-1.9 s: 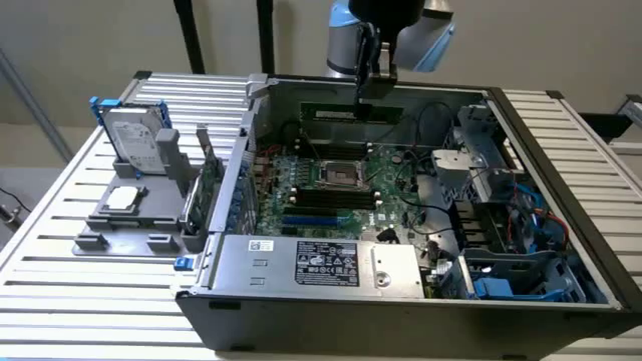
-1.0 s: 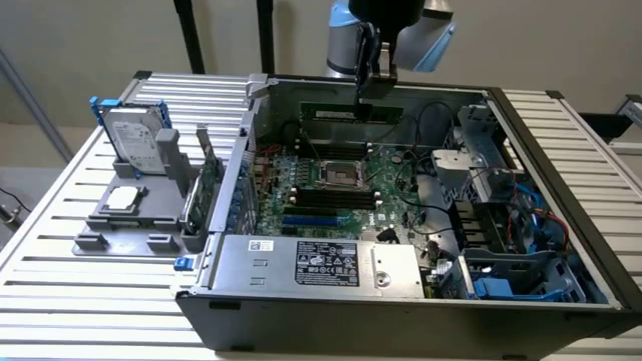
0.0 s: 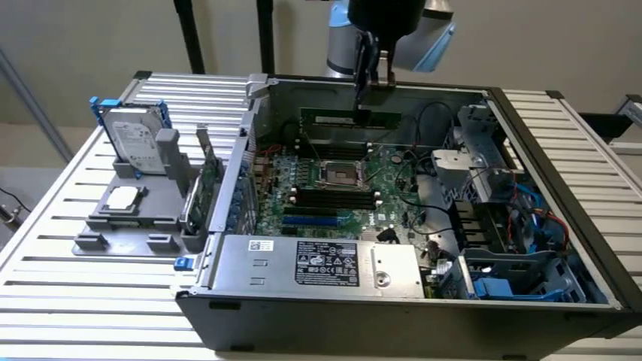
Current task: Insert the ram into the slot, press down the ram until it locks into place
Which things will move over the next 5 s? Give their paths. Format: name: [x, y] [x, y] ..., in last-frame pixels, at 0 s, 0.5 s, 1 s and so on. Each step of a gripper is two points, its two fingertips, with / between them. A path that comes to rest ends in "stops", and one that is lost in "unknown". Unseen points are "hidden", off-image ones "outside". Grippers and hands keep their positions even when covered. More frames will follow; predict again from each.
green RAM stick: [350, 118] [349, 124] [348, 129] [348, 134] [347, 140] [345, 145] [345, 150] [344, 154] [343, 159] [343, 163] [342, 167]
gripper: [361, 113]/[362, 114] [360, 119]/[361, 120] [359, 124]/[359, 125] [358, 129]/[358, 130] [357, 134]/[357, 135] [356, 139]/[356, 140] [355, 144]/[355, 145] [354, 149]/[354, 150] [353, 153]/[353, 155] [351, 158]/[352, 159] [351, 162]/[351, 164]

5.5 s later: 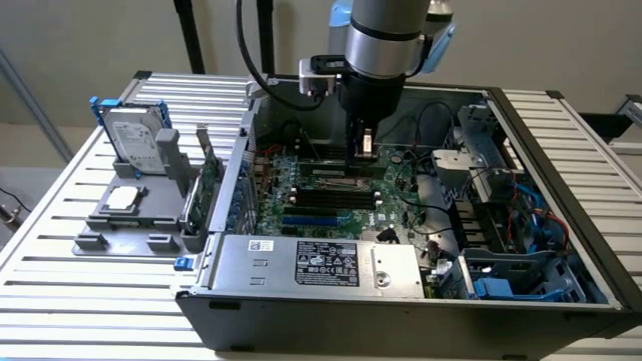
green RAM stick: [341, 171] [340, 176] [340, 180] [339, 183] [339, 186] [338, 188] [338, 190] stops
gripper: [350, 166]/[350, 168] [349, 171]/[349, 172] [348, 175]/[348, 176] [347, 179]/[347, 180] [345, 182]/[345, 184] [344, 184]/[344, 186] [344, 186]/[344, 187] stops

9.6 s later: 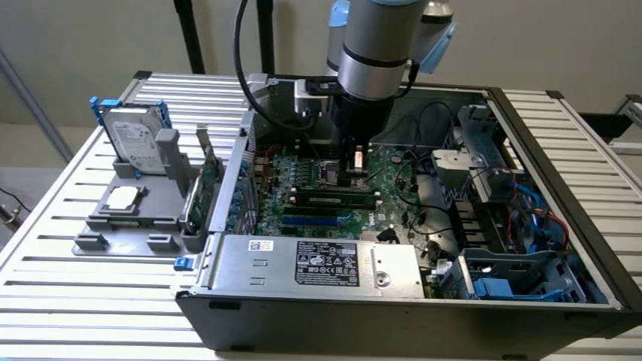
gripper: [341, 178]/[342, 182] [341, 180]/[341, 180] [341, 180]/[341, 180] [341, 180]/[341, 180] [341, 180]/[341, 180] [341, 181]/[341, 182] [340, 185]/[340, 186] stops

